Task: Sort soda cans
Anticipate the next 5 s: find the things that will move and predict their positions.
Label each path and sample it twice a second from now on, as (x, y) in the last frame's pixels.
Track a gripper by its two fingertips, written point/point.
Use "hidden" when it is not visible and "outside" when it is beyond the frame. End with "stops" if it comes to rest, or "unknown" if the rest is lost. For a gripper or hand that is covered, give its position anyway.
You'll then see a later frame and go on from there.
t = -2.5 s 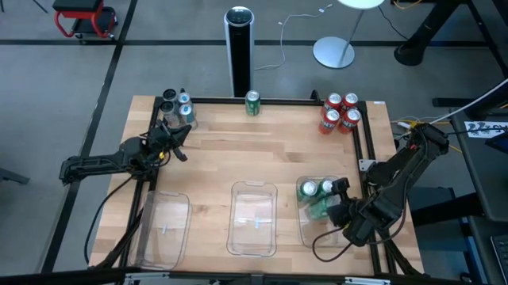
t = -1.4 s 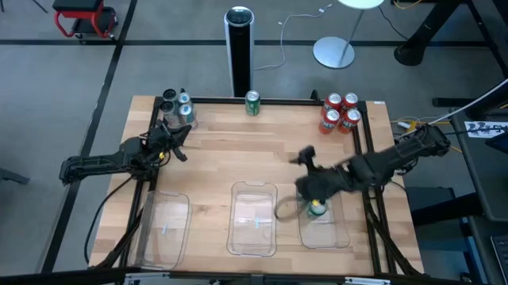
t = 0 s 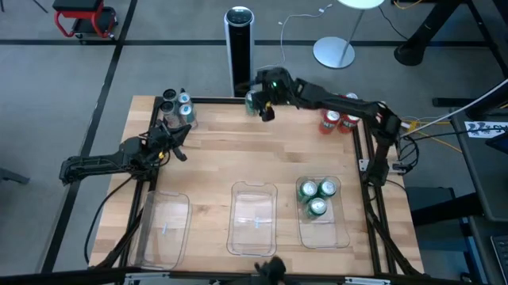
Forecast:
clear plastic tray: (252, 219) (252, 218) (251, 218) (251, 218) (250, 218) (250, 218) (250, 219) (250, 219) (249, 213) (246, 199) (244, 186)
robot's right gripper: (251, 103)/(249, 83) (251, 96)/(251, 77) (252, 99)/(252, 82) (253, 100)/(252, 82) (258, 122)/(250, 104) (258, 172)/(245, 155) (258, 191)/(249, 172) (258, 189)/(251, 171) (252, 181)/(248, 172) (236, 163)/(235, 160) (221, 154)/(221, 152)

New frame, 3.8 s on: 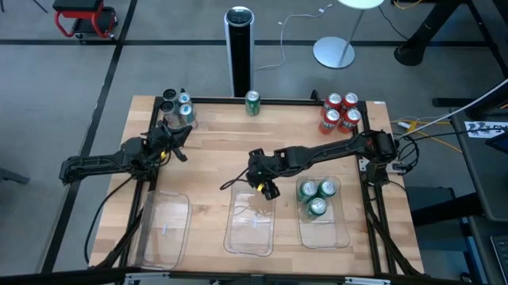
clear plastic tray: (250, 219) (247, 205) (245, 191) (243, 180) stops
robot's right gripper: (254, 185)/(249, 170) (243, 172)/(241, 167) (226, 156)/(226, 154) (220, 154)/(219, 150) (230, 144)/(223, 133) (249, 95)/(243, 82) (255, 83)/(249, 68) (257, 81)/(250, 64) (258, 89)/(251, 73) (261, 98)/(255, 82) (257, 103)/(250, 87)

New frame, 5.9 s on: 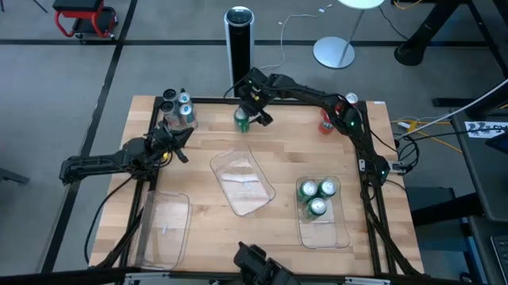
green soda can: (242, 120) (238, 121) (237, 121) (238, 120) (240, 120) (241, 122) (244, 122) (248, 125) (257, 134) (274, 144) (294, 160)
robot's right gripper: (249, 121)/(239, 108) (242, 122)/(232, 107) (239, 124)/(231, 109) (242, 122)/(233, 108) (242, 122)/(233, 110) (243, 125)/(234, 113) (244, 125)/(235, 113) (249, 128)/(239, 116) (258, 137)/(245, 125) (276, 152)/(262, 139) (294, 168)/(281, 153)

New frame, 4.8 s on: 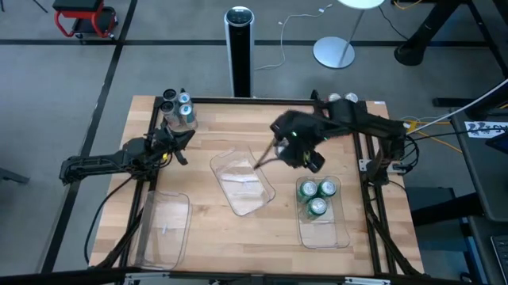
green soda can: (284, 150) (307, 176) (319, 196) (328, 214) (332, 221) stops
robot's right gripper: (287, 160)/(274, 146) (309, 183)/(297, 167) (327, 212)/(319, 193) (335, 232)/(329, 212) (329, 235)/(323, 217) (328, 230)/(323, 214) (332, 230)/(327, 212) (323, 199)/(322, 181) (315, 160)/(312, 144) (332, 127)/(328, 111) (335, 117)/(332, 102)

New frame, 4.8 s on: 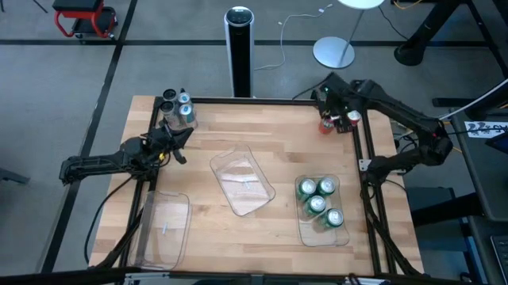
red soda can: (329, 122) (329, 122) (329, 122) (329, 120) (329, 120) (330, 120) (333, 124) (333, 126) (333, 127) (328, 124) (293, 129)
robot's right gripper: (334, 118)/(330, 102) (334, 118)/(331, 103) (332, 120)/(328, 107) (332, 121)/(329, 108) (332, 122)/(329, 109) (333, 124)/(329, 110) (338, 126)/(334, 111) (339, 133)/(334, 117) (337, 134)/(332, 120) (332, 130)/(326, 119) (299, 127)/(291, 114)

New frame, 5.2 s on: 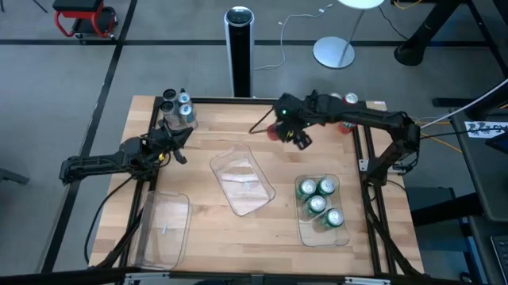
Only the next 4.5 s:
clear plastic tray: (243, 180) (243, 180) (243, 180) (243, 180) (247, 178) (254, 174) stops
red soda can: (278, 131) (252, 148) (237, 164) (239, 164) (240, 163) (240, 162) (239, 161) (238, 160) stops
robot's right gripper: (284, 134)/(276, 121) (260, 152)/(251, 139) (246, 165)/(235, 154) (249, 166)/(237, 156) (251, 164)/(240, 155) (251, 163)/(239, 154) (250, 163)/(238, 153) (248, 164)/(234, 152) (245, 159)/(231, 147) (267, 152)/(253, 137)

